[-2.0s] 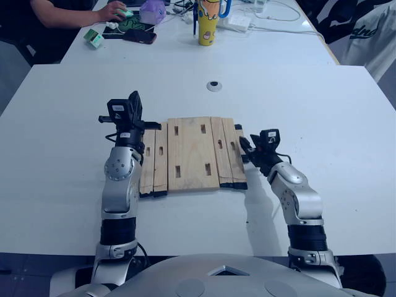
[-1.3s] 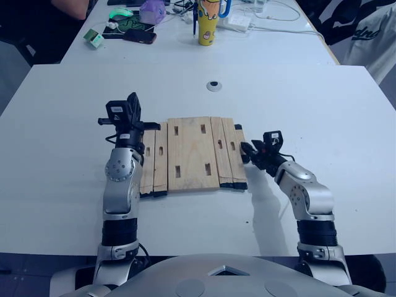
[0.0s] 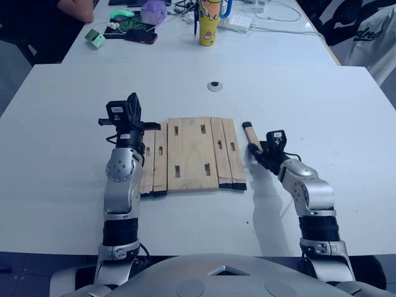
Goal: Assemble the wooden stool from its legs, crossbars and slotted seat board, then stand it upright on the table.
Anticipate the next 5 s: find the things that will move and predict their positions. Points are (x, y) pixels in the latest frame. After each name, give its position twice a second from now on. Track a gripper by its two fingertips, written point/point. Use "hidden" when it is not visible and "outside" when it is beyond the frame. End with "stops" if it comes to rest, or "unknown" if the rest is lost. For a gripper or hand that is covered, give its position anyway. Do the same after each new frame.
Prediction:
short black-tipped wooden crossbar: (254, 139) (252, 138) (226, 117) (213, 111) (208, 115) (196, 113) (169, 121) (153, 131) (149, 135) stops
left gripper: (132, 94)/(136, 93) (151, 98)/(158, 97) (177, 96)/(183, 95) (190, 96)/(195, 96) (195, 95)/(199, 98) (183, 88)/(187, 92) (151, 97)/(157, 101) (132, 110)/(139, 114) (130, 114)/(136, 118) (131, 117)/(137, 120) (133, 116)/(138, 119)
right gripper: (249, 145)/(259, 142) (248, 144)/(258, 140) (224, 126)/(235, 121) (212, 122)/(223, 116) (207, 127)/(218, 121) (209, 136)/(219, 129) (219, 141)/(228, 133) (225, 139)/(234, 133) (224, 138)/(234, 132) (224, 138)/(234, 132) (224, 142)/(234, 136)

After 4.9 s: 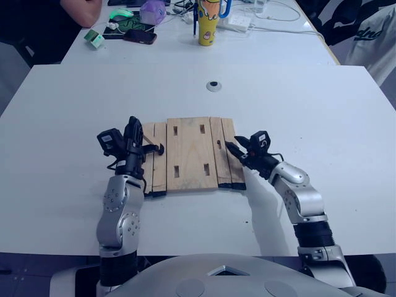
short black-tipped wooden crossbar: (148, 137) (150, 137) (153, 136) (155, 135) (158, 132) (159, 128) stops
slotted wooden leg: (161, 158) (160, 159) (160, 158) (160, 156) (161, 152) (161, 149) stops
left gripper: (132, 116)/(137, 119) (137, 116)/(142, 119) (142, 117)/(148, 119) (148, 121)/(154, 122) (152, 119)/(158, 120) (152, 119)/(161, 120) (141, 92)/(158, 93) (143, 57)/(156, 59) (153, 37)/(159, 38) (145, 33)/(151, 34) (153, 61)/(158, 61)
right gripper: (225, 142)/(234, 136) (224, 142)/(233, 137) (223, 144)/(232, 138) (221, 148)/(230, 143) (219, 151)/(228, 145) (217, 150)/(226, 145) (216, 148)/(224, 142) (215, 145)/(224, 139) (213, 142)/(223, 137) stops

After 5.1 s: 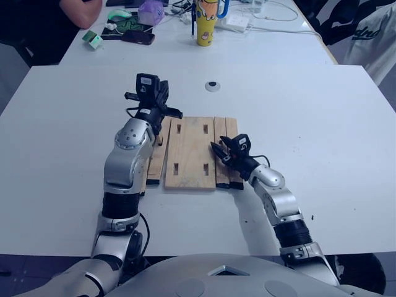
short black-tipped wooden crossbar: (157, 129) (156, 129) (157, 129) (159, 129) (159, 129) (153, 101) (174, 68) (192, 79) (196, 84) (198, 98) (204, 115)
slotted wooden leg: (160, 148) (160, 148) (160, 148) (161, 148) (161, 148) (159, 122) (202, 93) (226, 106) (232, 114) (232, 126) (238, 133)
left gripper: (162, 82)/(167, 80) (134, 59)/(142, 59) (134, 78)/(147, 80) (148, 118)/(167, 122) (154, 117)/(166, 118) (146, 86)/(155, 88) (156, 41)/(168, 43) (173, 50)/(185, 52) (180, 56)/(192, 58) (171, 49)/(182, 50) (125, 36)/(135, 37)
right gripper: (210, 142)/(220, 136) (209, 142)/(219, 137) (211, 141)/(221, 136) (215, 140)/(225, 135) (214, 140)/(223, 135) (213, 140)/(223, 135) (237, 103)/(242, 100) (239, 101)/(242, 92) (237, 93)/(247, 92) (235, 101)/(242, 102) (239, 111)/(243, 114)

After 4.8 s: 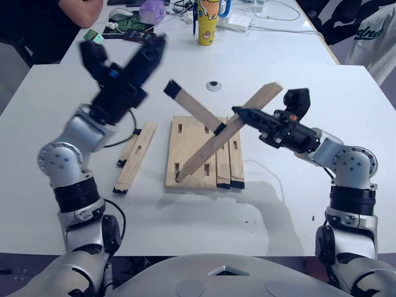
slotted wooden seat board: (192, 152) (192, 152) (192, 152) (192, 150) (193, 150) (193, 150) (192, 148) (191, 144) (190, 140) stops
short black-tipped wooden crossbar: (196, 108) (213, 122) (204, 128) (200, 129) (197, 130) (193, 135) (188, 140) (188, 136) (187, 133) (185, 130) (182, 129)
slotted wooden leg: (230, 131) (247, 135) (239, 135) (237, 132) (235, 130) (233, 132) (228, 136) (226, 135) (223, 134) (219, 133) (214, 132)
left gripper: (155, 36)/(166, 36) (92, 36)/(100, 38) (148, 74)/(153, 72) (147, 85)/(152, 84) (147, 94)/(152, 92) (146, 97)/(150, 96) (147, 104)/(152, 104) (155, 121)/(162, 122) (162, 137)/(171, 139) (167, 144)/(176, 148) (169, 145)/(178, 151)
right gripper: (232, 108)/(238, 110) (247, 114)/(249, 119) (235, 114)/(236, 124) (231, 113)/(231, 125) (227, 112)/(228, 126) (223, 117)/(224, 133) (219, 123)/(218, 142) (217, 123)/(216, 141) (216, 123)/(214, 140) (213, 121)/(210, 139) (208, 120)/(205, 137)

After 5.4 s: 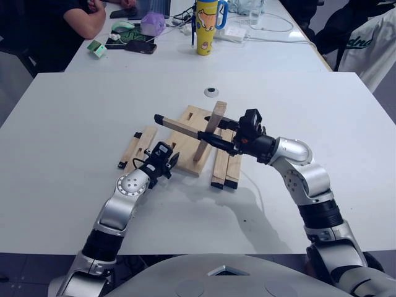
slotted wooden seat board: (189, 139) (189, 136) (189, 133) (189, 131) stops
short black-tipped wooden crossbar: (180, 127) (179, 123) (183, 121) stops
slotted wooden leg: (210, 132) (208, 126) (213, 124) (215, 121) (216, 119) stops
slotted wooden leg: (223, 154) (224, 154) (226, 154) (226, 154) (226, 153) (226, 153) (225, 152) (226, 152) (228, 153) (230, 153) (233, 153)
slotted wooden leg: (235, 154) (236, 154) (238, 154) (238, 154) (239, 153) (239, 152) (240, 151) (242, 149) (244, 147) (246, 145) (252, 144)
left gripper: (171, 146)/(179, 153) (173, 147)/(181, 154) (180, 153)/(189, 161) (182, 161)/(191, 169) (184, 168)/(192, 177) (187, 171)/(194, 181) (190, 170)/(198, 180) (197, 169)/(205, 179) (206, 170)/(214, 180) (215, 171)/(224, 181) (217, 166)/(227, 176)
right gripper: (204, 118)/(200, 135) (203, 113)/(199, 130) (207, 111)/(204, 127) (220, 121)/(216, 138) (233, 130)/(228, 148) (240, 139)/(235, 158) (239, 146)/(234, 167) (239, 151)/(232, 169) (241, 153)/(229, 167) (242, 156)/(226, 164) (244, 162)/(228, 167)

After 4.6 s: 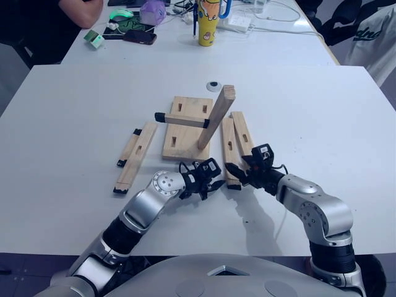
slotted wooden leg: (231, 153) (233, 153) (242, 145) (262, 94) (261, 98) (248, 134) (236, 151) (233, 160) (231, 166) (230, 166) (198, 156)
slotted wooden leg: (246, 145) (253, 144) (261, 143) (265, 142) stops
left gripper: (217, 171)/(226, 181) (218, 164)/(227, 174) (219, 159)/(230, 172) (216, 151)/(232, 171) (212, 140)/(225, 157) (214, 133)/(222, 148) (216, 136)/(224, 150) (217, 136)/(225, 151) (218, 137)/(224, 150) (216, 141)/(221, 152) (186, 139)/(192, 148)
right gripper: (242, 157)/(225, 164) (244, 163)/(228, 168) (253, 159)/(238, 162) (277, 114)/(261, 119) (282, 127)/(270, 137) (273, 159)/(267, 175) (261, 171)/(258, 189) (256, 177)/(255, 196) (253, 180)/(253, 199) (251, 178)/(252, 198) (255, 171)/(258, 192)

